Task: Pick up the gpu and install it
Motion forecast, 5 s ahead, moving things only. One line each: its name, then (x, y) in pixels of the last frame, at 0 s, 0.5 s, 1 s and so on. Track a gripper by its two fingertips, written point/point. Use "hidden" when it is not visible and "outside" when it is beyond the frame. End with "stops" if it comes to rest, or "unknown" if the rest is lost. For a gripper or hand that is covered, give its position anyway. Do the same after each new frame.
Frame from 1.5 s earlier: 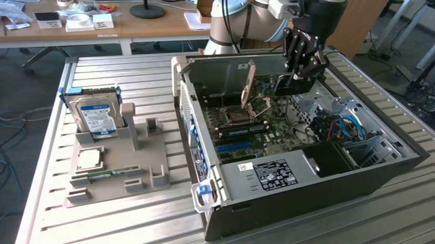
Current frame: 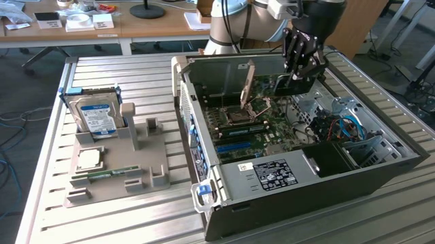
graphics card with metal bracket: (277, 85) (276, 86) (275, 87) (275, 88) (274, 88) (274, 89) (274, 89) (273, 90) (271, 92) stops
gripper: (287, 81)/(291, 86) (286, 82)/(289, 87) (285, 83)/(288, 88) (285, 84)/(288, 89) (285, 84)/(288, 89) (284, 84)/(288, 89) (284, 85)/(287, 90) (283, 85)/(287, 90) (282, 87)/(285, 92) stops

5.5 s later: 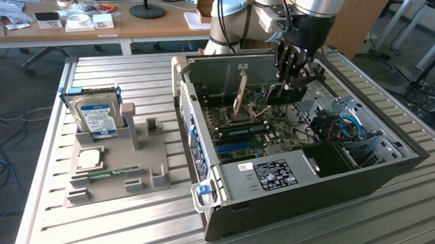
graphics card with metal bracket: (269, 94) (268, 96) (267, 97) (265, 98) (264, 99) (263, 99) (262, 100) (261, 101) (260, 102) stops
gripper: (280, 90)/(283, 95) (278, 92)/(282, 97) (278, 93)/(281, 98) (276, 93)/(279, 98) (275, 94)/(278, 99) (275, 95)/(278, 100) (273, 95)/(276, 100) (272, 96)/(275, 101) (271, 98)/(274, 103) stops

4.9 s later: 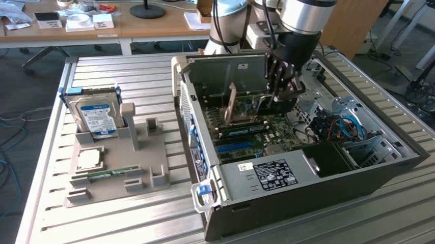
graphics card with metal bracket: (259, 105) (258, 107) (257, 108) (256, 110) (255, 112) (252, 113) (251, 114) (250, 115) stops
gripper: (270, 101)/(273, 106) (269, 103)/(272, 109) (268, 106)/(270, 111) (267, 106)/(270, 111) (267, 106)/(270, 112) (264, 108)/(267, 113) (262, 109)/(264, 115) (261, 110)/(264, 115) stops

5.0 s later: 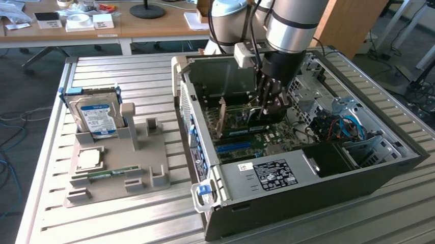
graphics card with metal bracket: (249, 117) (249, 118) (249, 118) (248, 119) (247, 121) (246, 125) stops
gripper: (260, 113)/(263, 118) (260, 114)/(263, 119) (260, 114)/(262, 119) (259, 115)/(262, 120) (258, 116)/(261, 121) (257, 119)/(260, 125) stops

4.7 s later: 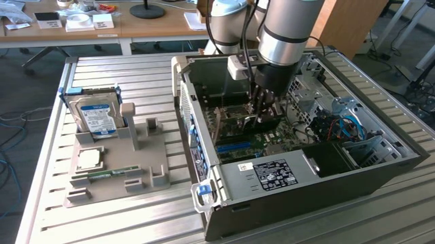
gripper: (255, 121)/(258, 126) (255, 121)/(258, 126) (255, 122)/(258, 127) (255, 123)/(257, 128) (254, 123)/(257, 128) (253, 123)/(256, 129) (252, 125)/(255, 130) (251, 125)/(254, 130) stops

